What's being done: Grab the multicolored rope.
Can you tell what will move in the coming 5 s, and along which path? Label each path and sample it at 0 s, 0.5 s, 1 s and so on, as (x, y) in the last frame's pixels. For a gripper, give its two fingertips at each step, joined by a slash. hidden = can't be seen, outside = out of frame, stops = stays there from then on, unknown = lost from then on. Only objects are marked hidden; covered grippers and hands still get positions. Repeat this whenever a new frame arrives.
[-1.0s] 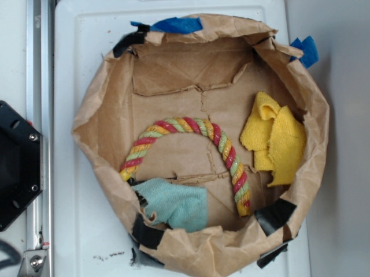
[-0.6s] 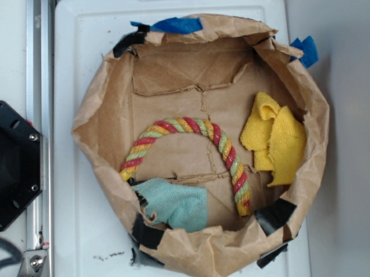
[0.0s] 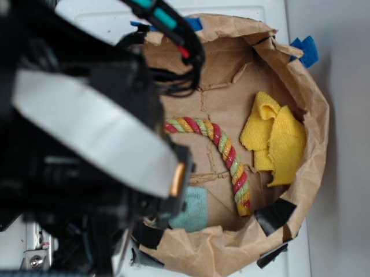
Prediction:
black robot gripper: (149, 110)/(130, 170) (168, 126)/(142, 175) (194, 133)/(165, 179) (218, 105)/(198, 150) (212, 108)/(194, 149) (211, 114)/(194, 151) (212, 121)/(195, 158) (216, 127)/(198, 163) (231, 127)/(214, 163) (246, 127)/(229, 163) (257, 125)/(241, 160)

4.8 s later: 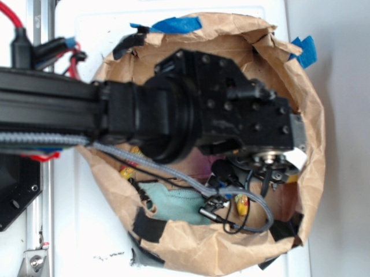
multicolored rope: (194, 150) (195, 149) (196, 148) (197, 150) (194, 151) (192, 151) (192, 151) (192, 151) (195, 149) (189, 150) (159, 160)
black robot gripper: (256, 127)/(238, 163) (260, 122)/(244, 157) (265, 117)/(250, 151) (248, 122)/(234, 156) (232, 119)/(216, 154) (219, 116)/(202, 151) (215, 118)/(200, 152) (218, 122)/(205, 152) (219, 132)/(212, 144) (209, 133)/(202, 146) (162, 138)/(155, 154)

